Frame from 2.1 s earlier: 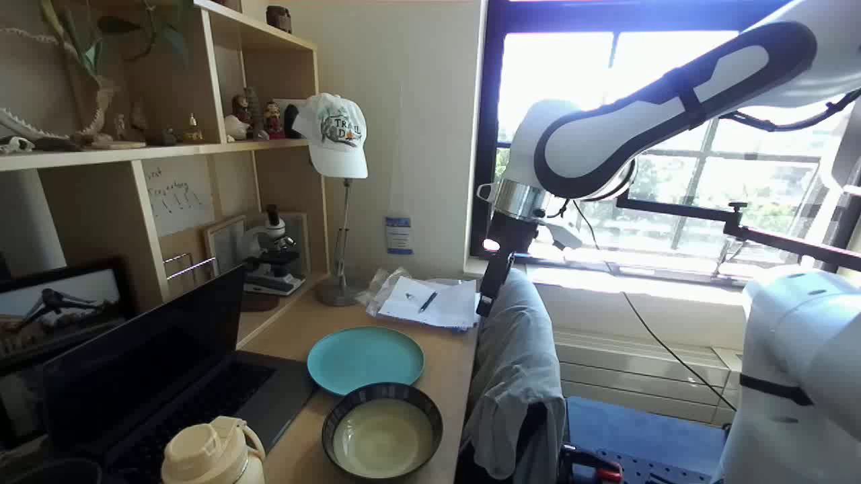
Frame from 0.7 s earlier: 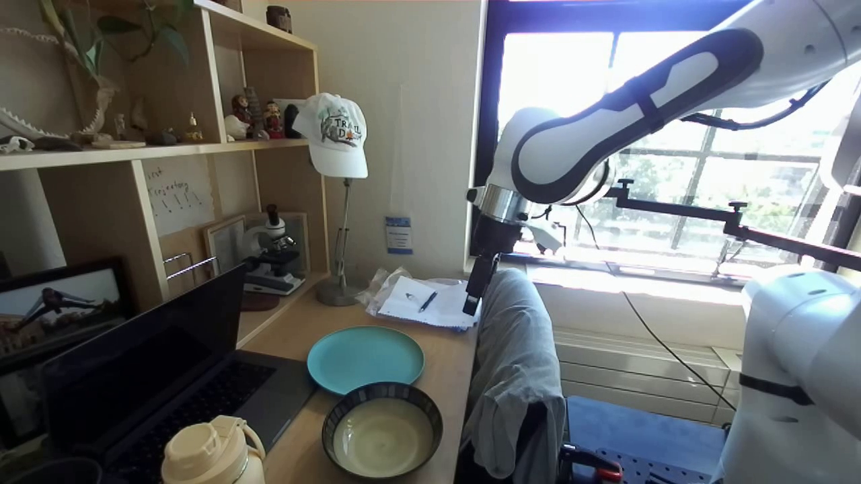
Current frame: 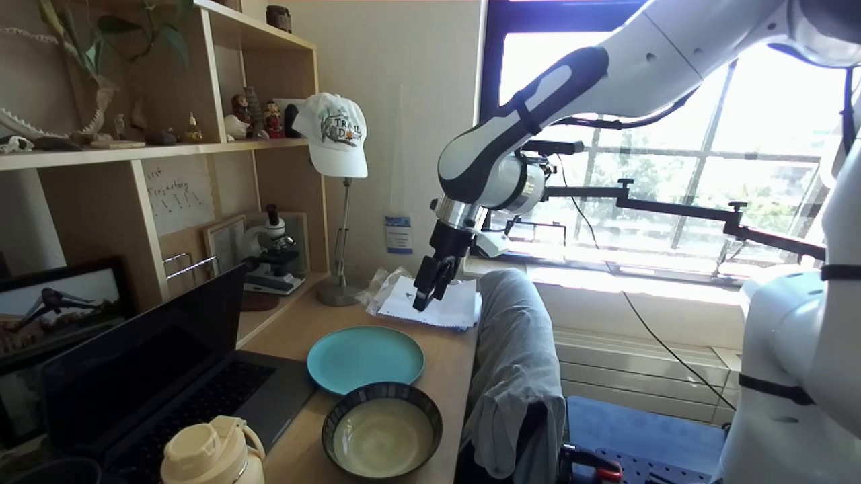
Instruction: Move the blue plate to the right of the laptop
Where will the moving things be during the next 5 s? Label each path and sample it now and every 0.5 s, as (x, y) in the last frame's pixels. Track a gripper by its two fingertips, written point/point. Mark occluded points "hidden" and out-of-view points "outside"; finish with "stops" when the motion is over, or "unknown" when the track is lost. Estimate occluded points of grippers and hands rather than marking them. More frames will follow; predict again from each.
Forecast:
blue plate: (366, 362) (366, 362) (366, 362) (366, 362) (362, 368) (358, 375) (354, 377) (346, 354) (338, 331) (327, 305) (320, 284)
gripper: (436, 298)/(420, 309) (422, 322)/(398, 327) (427, 348)/(399, 350) (435, 372)/(403, 375) (434, 375)/(407, 377) (424, 375)/(416, 375) (420, 370)/(417, 370) (418, 361)/(417, 361) (403, 330)/(401, 330) (389, 305)/(387, 304) (380, 280)/(379, 280)

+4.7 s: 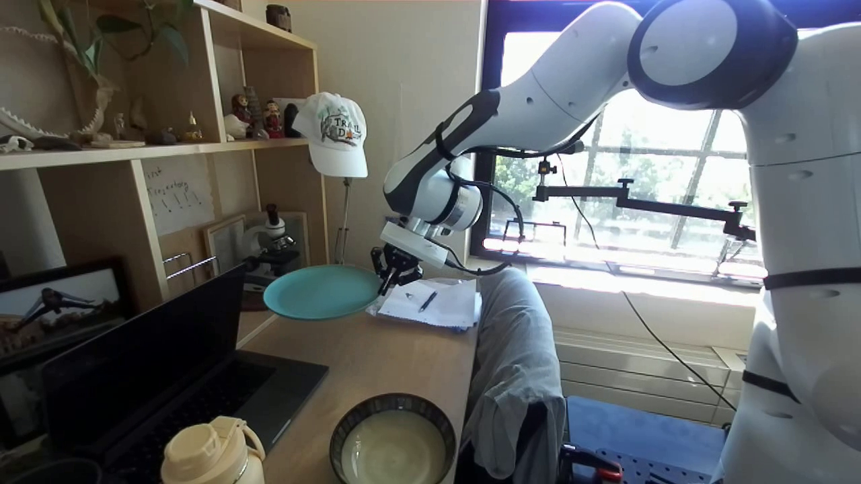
blue plate: (321, 292) (318, 277) (314, 297) (316, 308) (318, 311) (318, 311) (317, 310) (316, 309) (318, 325) stops
gripper: (383, 294)/(382, 293) (377, 274)/(376, 274) (370, 288)/(369, 288) (371, 299)/(370, 298) (375, 302)/(373, 301) (372, 303)/(371, 303) (372, 301)/(371, 301) (372, 301)/(371, 301) (373, 315)/(371, 314) stops

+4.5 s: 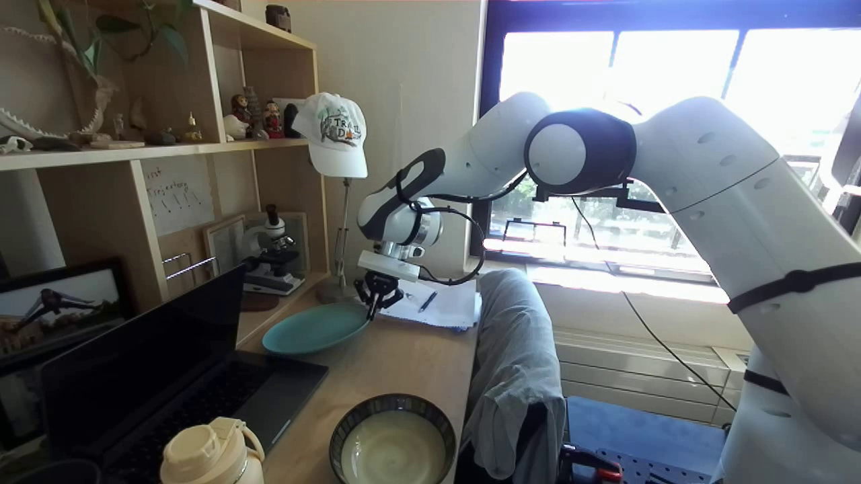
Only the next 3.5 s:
gripper: (371, 319)/(370, 318) (372, 320)/(370, 319) (363, 325)/(362, 324) (362, 322)/(360, 321) (369, 326)/(352, 318) (375, 320)/(345, 307) (382, 310)/(349, 303) (390, 299)/(354, 297)

